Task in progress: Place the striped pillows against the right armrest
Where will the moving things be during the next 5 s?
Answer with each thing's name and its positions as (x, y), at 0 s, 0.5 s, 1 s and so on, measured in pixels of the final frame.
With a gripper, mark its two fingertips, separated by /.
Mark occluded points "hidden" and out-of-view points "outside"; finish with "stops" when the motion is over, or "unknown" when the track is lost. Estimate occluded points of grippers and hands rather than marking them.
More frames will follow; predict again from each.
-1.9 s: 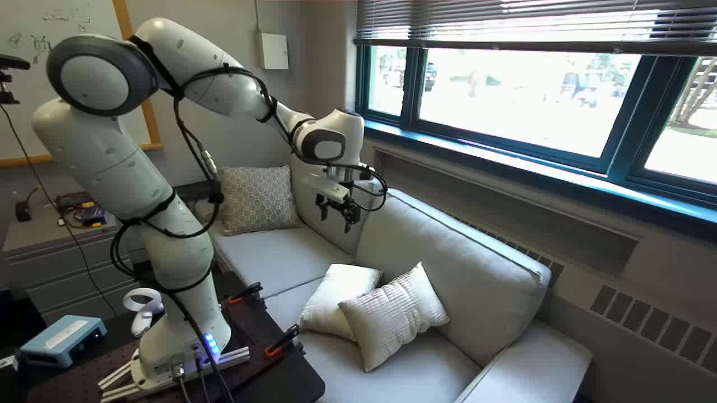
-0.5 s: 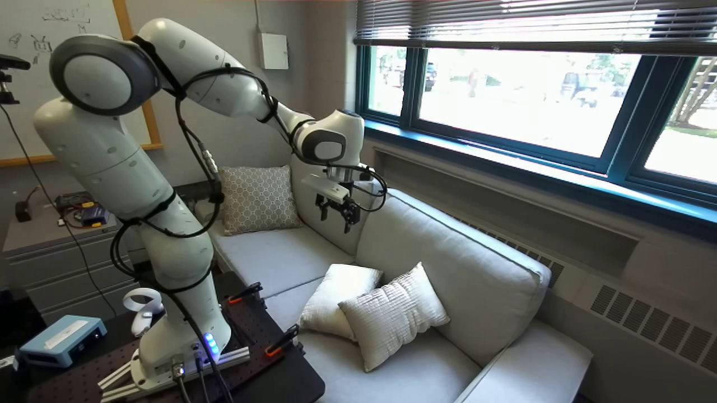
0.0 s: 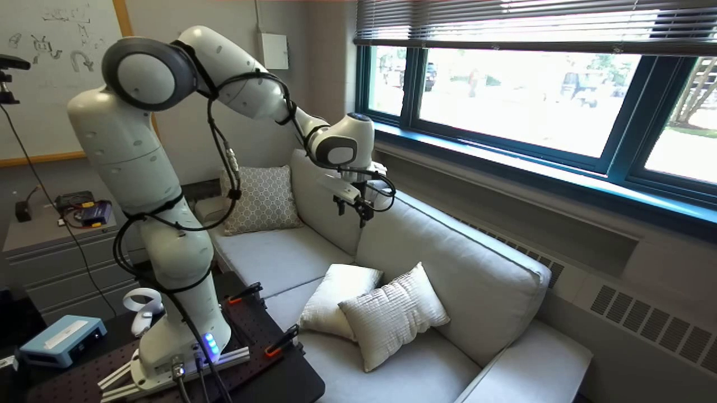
white striped pillow: (394, 315) (394, 315) (394, 315) (394, 315) (394, 315) (394, 315) (394, 316) (395, 317) (401, 318) (416, 330) (429, 348)
gripper: (362, 227)/(343, 216) (383, 231)/(369, 218) (392, 246)/(383, 234) (386, 267)/(379, 255) (389, 267)/(383, 255) (382, 282)/(379, 270) (381, 304)/(383, 293) (383, 311)/(386, 304) (393, 306)/(393, 304) (417, 315)/(417, 314) (434, 332)/(434, 331)

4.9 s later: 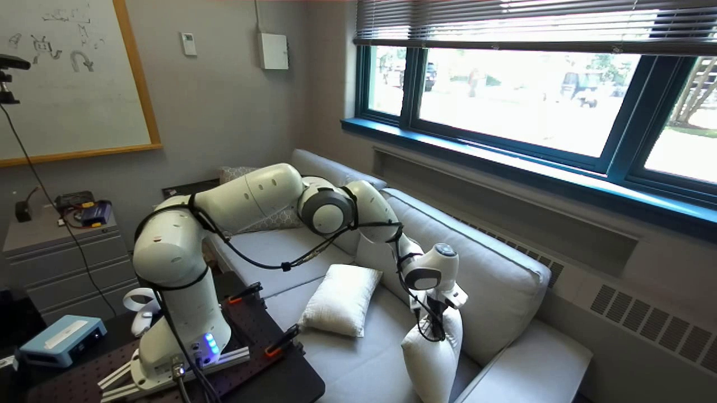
white striped pillow: (432, 350) (419, 342) (413, 339) (408, 336) (425, 354) (444, 374) (466, 383) (485, 385) (490, 368) (496, 351) (487, 320)
gripper: (434, 330)/(434, 329) (420, 323)/(420, 322) (407, 300)/(407, 299) (410, 309)/(410, 308) (422, 339)/(422, 338) (463, 363)/(463, 362) (490, 377)/(490, 376) (495, 381)/(495, 380) (505, 390)/(506, 389) (509, 365)/(510, 364) (491, 285)/(491, 284)

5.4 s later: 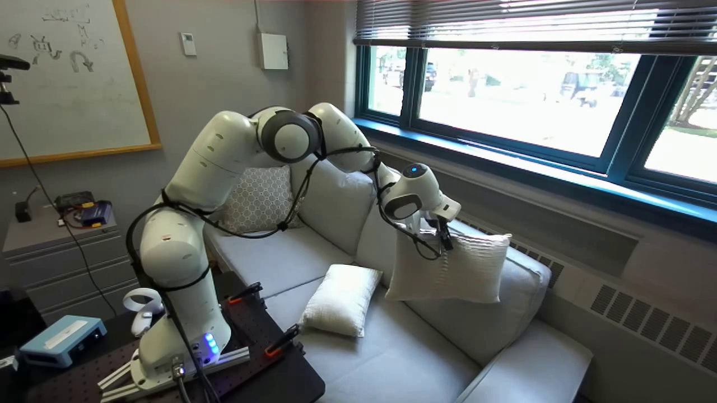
white striped pillow: (447, 266) (434, 281) (421, 295) (413, 312) (419, 335) (420, 339) (421, 343) (447, 365) (437, 357) (431, 351) (431, 351)
gripper: (449, 242)/(449, 242) (412, 239)/(412, 238) (402, 267)/(402, 266) (408, 293)/(407, 293) (417, 319)/(417, 318) (402, 339)/(402, 338) (419, 348)/(419, 347) (467, 362)/(466, 360) (489, 380)/(482, 361) (496, 356)/(484, 330) (479, 304)/(466, 286)

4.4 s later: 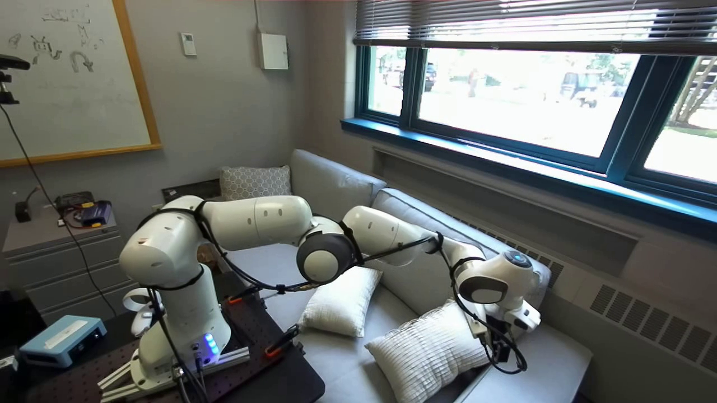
white striped pillow: (341, 300) (341, 300) (341, 300) (341, 300) (341, 300) (341, 300) (345, 301) (356, 301) (366, 299) (364, 298) (359, 295)
gripper: (496, 365)/(484, 339) (486, 313)/(472, 293) (445, 280)/(433, 264) (391, 264)/(382, 250) (344, 263)/(335, 252) (325, 277)/(313, 271) (330, 288)/(316, 290) (354, 286)/(348, 289) (371, 289)/(370, 289) (363, 281)/(362, 280) (358, 276)/(358, 275)

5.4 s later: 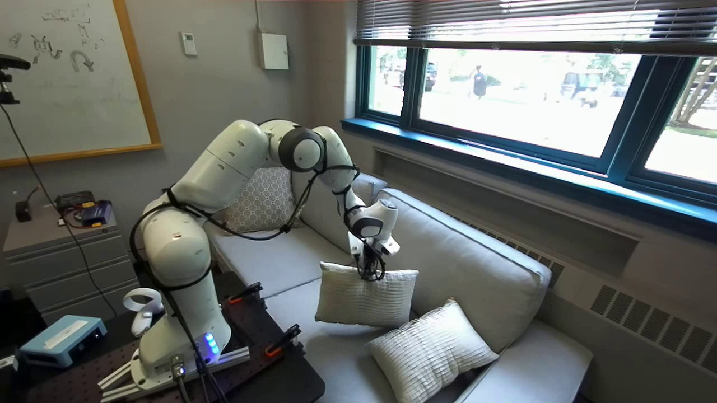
white striped pillow: (365, 296) (377, 304) (388, 312) (387, 322) (377, 320) (337, 302) (341, 309) stops
gripper: (365, 279)/(364, 277) (379, 291)/(378, 289) (397, 308)/(396, 306) (418, 339)/(417, 337) (425, 360)/(421, 349) (428, 350)/(419, 328) (418, 316)/(409, 298) (397, 293)/(392, 279) (394, 310)/(393, 299) (401, 332)/(404, 326) (402, 336)/(406, 337)

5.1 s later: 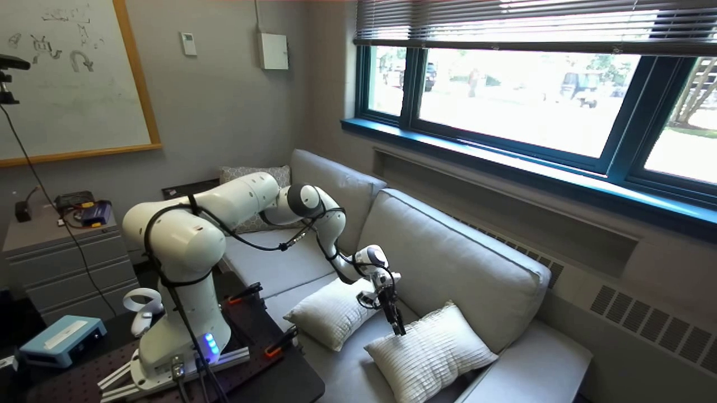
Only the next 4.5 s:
white striped pillow: (430, 353) (430, 353) (430, 353) (430, 353) (430, 353) (430, 355) (430, 354) (417, 337) (408, 328) (406, 339)
gripper: (400, 332)/(405, 333) (397, 311)/(401, 308) (401, 310)/(402, 307) (404, 316)/(403, 312) (412, 333)/(413, 329) (417, 339)/(418, 337) (413, 332)/(413, 332) (400, 310)/(400, 309) (402, 296)/(402, 295) (399, 316)/(398, 314)

